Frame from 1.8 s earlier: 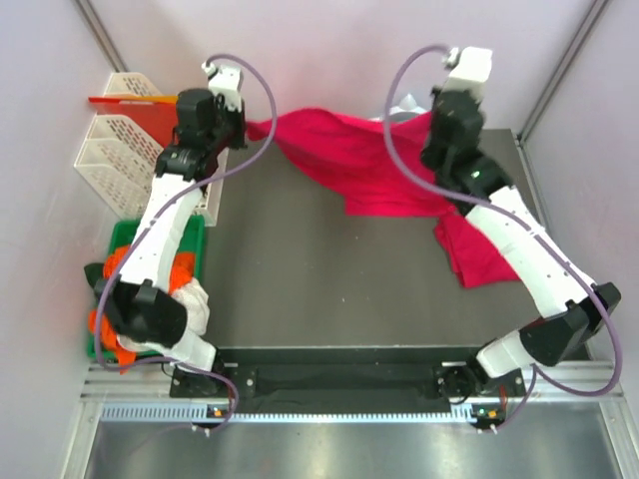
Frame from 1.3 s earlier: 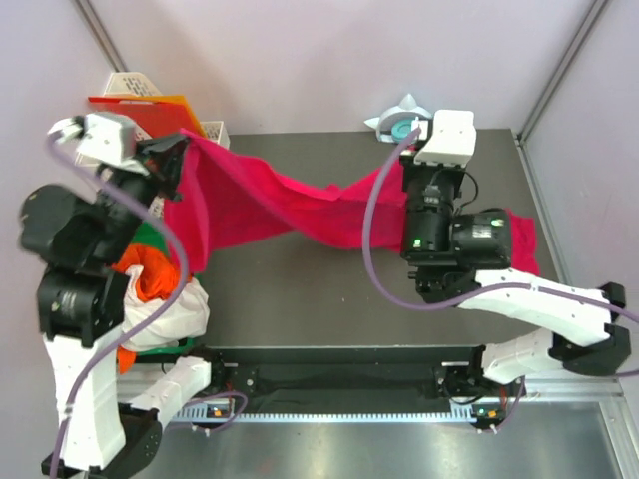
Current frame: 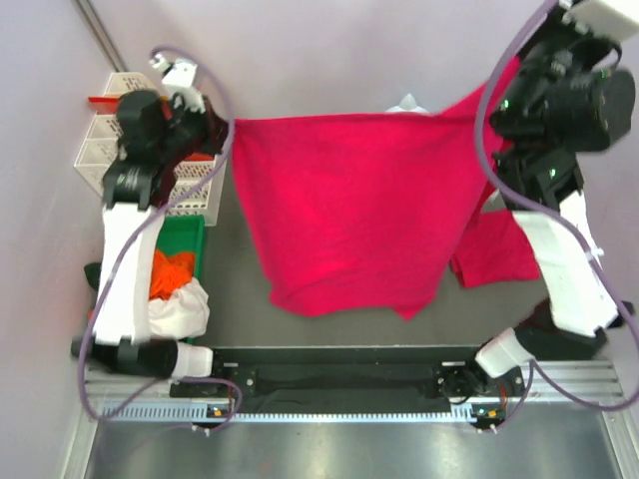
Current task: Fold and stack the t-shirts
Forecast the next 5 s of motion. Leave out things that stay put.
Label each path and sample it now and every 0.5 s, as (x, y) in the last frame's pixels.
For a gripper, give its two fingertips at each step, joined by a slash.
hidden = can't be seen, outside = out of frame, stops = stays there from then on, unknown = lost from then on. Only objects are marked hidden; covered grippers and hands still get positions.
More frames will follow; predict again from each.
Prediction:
crimson t-shirt: (354, 205) (350, 183) (345, 162) (341, 175) (336, 197) (331, 219) (332, 232) (330, 236) (328, 237) stops
robot's left gripper: (230, 124)/(230, 124) (229, 46)/(229, 46) (240, 128)/(240, 128) (231, 190)/(231, 190) (238, 258)/(238, 258) (229, 290)/(229, 290) (220, 306)/(220, 306) (217, 306)/(217, 306) (221, 304)/(221, 304) (222, 295)/(222, 295) (227, 274)/(227, 274)
robot's right gripper: (570, 10)/(570, 10) (447, 19)/(447, 19) (459, 74)/(459, 74) (417, 186)/(417, 186) (396, 247)/(396, 247) (402, 278)/(402, 278) (428, 287)/(428, 287) (431, 287)/(431, 287) (461, 274)/(461, 274) (457, 273)/(457, 273) (451, 252)/(451, 252)

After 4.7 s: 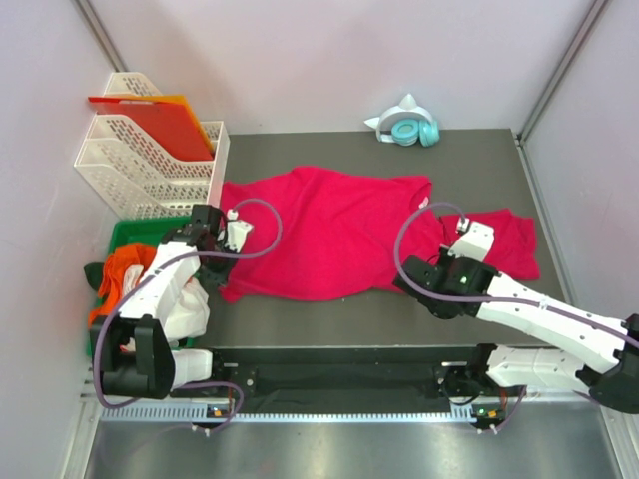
crimson t-shirt: (327, 236) (325, 230) (326, 223) (326, 220) stops
robot's left gripper: (225, 284)/(225, 284) (228, 270)/(228, 270) (224, 255)/(224, 255) (223, 242)/(223, 242) (223, 241)/(223, 241) (223, 238)/(223, 238) (224, 238)/(224, 238) (212, 221)/(235, 226) (235, 230)/(252, 234) (239, 251)/(254, 254) (233, 259)/(247, 263)
robot's right gripper: (454, 265)/(454, 265) (456, 237)/(456, 237) (442, 206)/(442, 206) (428, 187)/(428, 187) (424, 185)/(424, 185) (442, 174)/(442, 174) (440, 172)/(440, 172) (424, 160)/(446, 164) (401, 210)/(416, 212) (393, 232)/(406, 234) (393, 234)/(405, 237)

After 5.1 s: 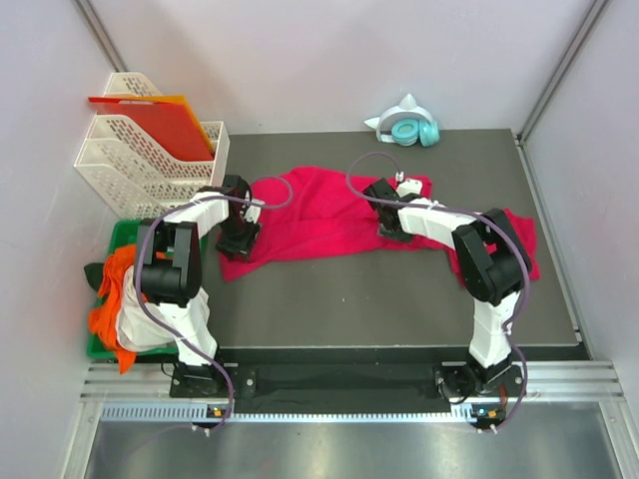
crimson t-shirt: (324, 216) (323, 223) (321, 243) (319, 249) stops
robot's left gripper: (232, 259)/(246, 263) (224, 265)/(237, 271) (215, 279)/(227, 286) (223, 240)/(239, 246) (239, 218)/(252, 220) (243, 223)/(255, 224) (244, 227)/(256, 228) (244, 230)/(256, 231) (244, 233)/(255, 234) stops
robot's right gripper: (393, 234)/(405, 237) (397, 255)/(409, 258) (395, 283)/(408, 286) (385, 226)/(402, 230) (409, 200)/(423, 201) (404, 197)/(418, 198) (400, 215)/(414, 216) (404, 216)/(405, 216) (406, 223)/(406, 223) (408, 222)/(419, 223) (394, 241)/(396, 241)

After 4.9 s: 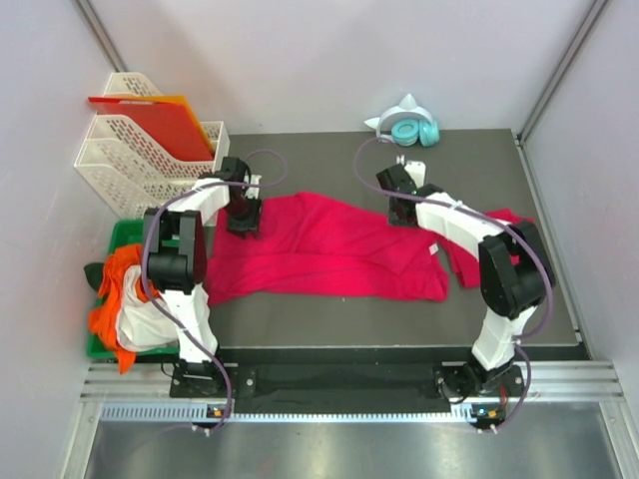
robot's right gripper: (399, 221)/(408, 222) (384, 267)/(393, 268) (388, 269)/(401, 270) (395, 269)/(396, 269) (396, 253)/(396, 253) (380, 232)/(380, 232) (372, 228)/(372, 228) (375, 210)/(399, 214) (396, 205)/(418, 211) (401, 207)/(422, 214) (410, 217)/(410, 217)

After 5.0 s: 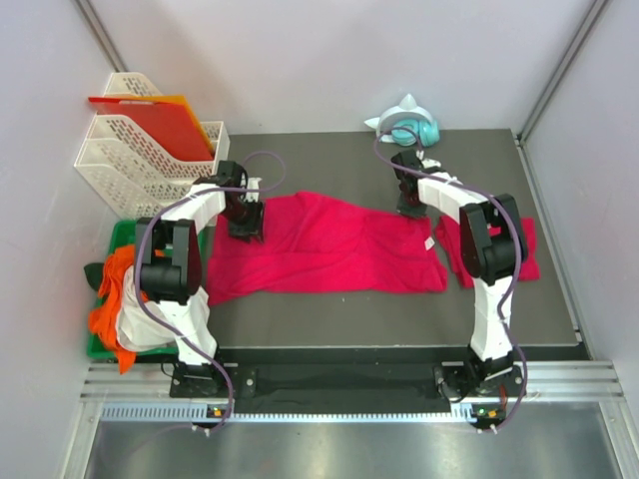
crimson t-shirt: (319, 246) (318, 249) (315, 249) (310, 253) (308, 258) stops
robot's right gripper: (410, 217)/(410, 217) (410, 219)/(410, 219) (393, 219)/(394, 219) (382, 257)/(382, 257) (375, 282)/(375, 282) (365, 261)/(380, 261) (373, 217)/(387, 219) (362, 229)/(376, 230) (370, 243)/(370, 243) (370, 239)/(370, 239) (364, 246)/(373, 247)

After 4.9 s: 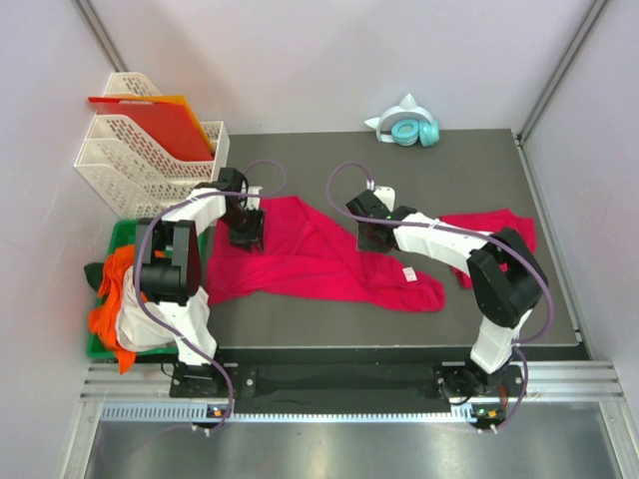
crimson t-shirt: (308, 259) (308, 259) (308, 259) (303, 264) (298, 272) (296, 275) (301, 275) (302, 274) (303, 274) (300, 279) (297, 283)
robot's right gripper: (364, 246)/(373, 247) (365, 254)/(373, 255) (367, 254)/(367, 254) (352, 268)/(352, 268) (344, 297)/(344, 297) (339, 302)/(339, 302) (325, 278)/(344, 276) (355, 256)/(370, 257) (341, 265)/(355, 265) (330, 282)/(330, 282) (318, 300)/(318, 300)

